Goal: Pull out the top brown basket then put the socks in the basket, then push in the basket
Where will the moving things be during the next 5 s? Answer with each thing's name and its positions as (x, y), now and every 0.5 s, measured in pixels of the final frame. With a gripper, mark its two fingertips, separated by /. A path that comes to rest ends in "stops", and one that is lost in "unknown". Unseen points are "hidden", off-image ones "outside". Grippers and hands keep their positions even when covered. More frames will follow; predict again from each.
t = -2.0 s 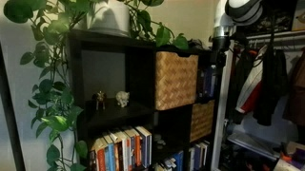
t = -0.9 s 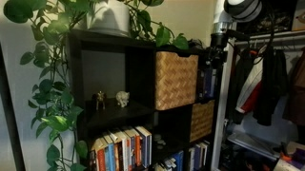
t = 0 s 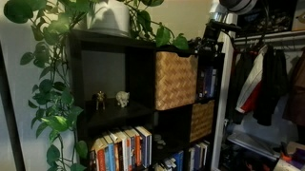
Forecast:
gripper: (211, 61)/(197, 58) (205, 61)/(190, 57) (202, 60)/(188, 54) (197, 63)/(185, 57) (196, 64)/(184, 58) (194, 64)/(182, 58) (196, 64)/(183, 59) (202, 62)/(188, 58) (206, 61)/(191, 56) (204, 57)/(189, 51) (200, 62)/(186, 56)

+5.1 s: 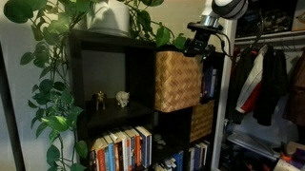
gripper: (200, 63)/(186, 58) (201, 64)/(187, 59) (203, 63)/(189, 58) (205, 63)/(191, 59) (208, 62)/(193, 59) (212, 60)/(196, 57) (214, 58)/(198, 55) (213, 46)/(198, 42) (209, 43)/(196, 40) (207, 44)/(194, 41) (209, 46)/(196, 44)

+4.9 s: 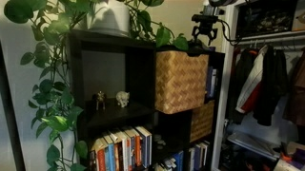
grey sock: (197, 45) (197, 45) (197, 45) (197, 45) (197, 45) (197, 44) (197, 44) (196, 41) (193, 37) (190, 35) (188, 34)
gripper: (208, 45)/(196, 43) (208, 45)/(197, 43) (203, 44)/(193, 40) (200, 47)/(190, 44) (198, 50)/(190, 48) (195, 49)/(191, 48) (193, 46)/(192, 46) (190, 38)/(189, 38) (187, 29)/(186, 29) (184, 23)/(182, 23) (182, 21)/(180, 20)

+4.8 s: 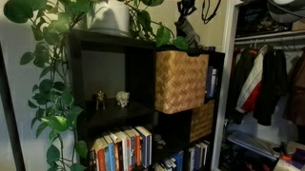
grey sock: (188, 34) (187, 35) (186, 36) (185, 37) (188, 43) (191, 49) (192, 50) stops
gripper: (182, 21)/(181, 21) (179, 19)/(177, 19) (177, 20)/(175, 20) (178, 23)/(176, 22) (182, 37)/(180, 37) (178, 54)/(176, 54) (182, 51)/(174, 49) (192, 36)/(178, 30) (197, 40)/(184, 36) (197, 41)/(185, 38) (203, 39)/(191, 37)

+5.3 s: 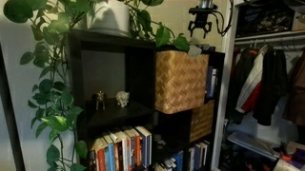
gripper: (204, 39)/(192, 37) (203, 40)/(190, 39) (202, 48)/(189, 47) (198, 50)/(191, 49) (195, 48)/(194, 48) (191, 49)/(190, 49) (195, 51)/(189, 51) (200, 47)/(187, 46) (206, 45)/(192, 44) (207, 45)/(193, 43) (216, 40)/(202, 38)

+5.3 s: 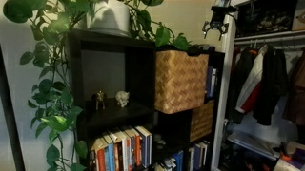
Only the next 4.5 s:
black sock: (202, 48) (202, 48) (202, 48) (202, 48) (202, 48) (200, 49) (198, 48) (197, 47) (195, 48) (193, 48)
gripper: (219, 41)/(206, 39) (215, 43)/(203, 40) (212, 47)/(201, 43) (210, 50)/(200, 46) (205, 50)/(200, 48) (201, 49)/(200, 48) (196, 42)/(195, 42) (191, 41)/(190, 41) (187, 43)/(186, 42) (187, 43)/(187, 42)

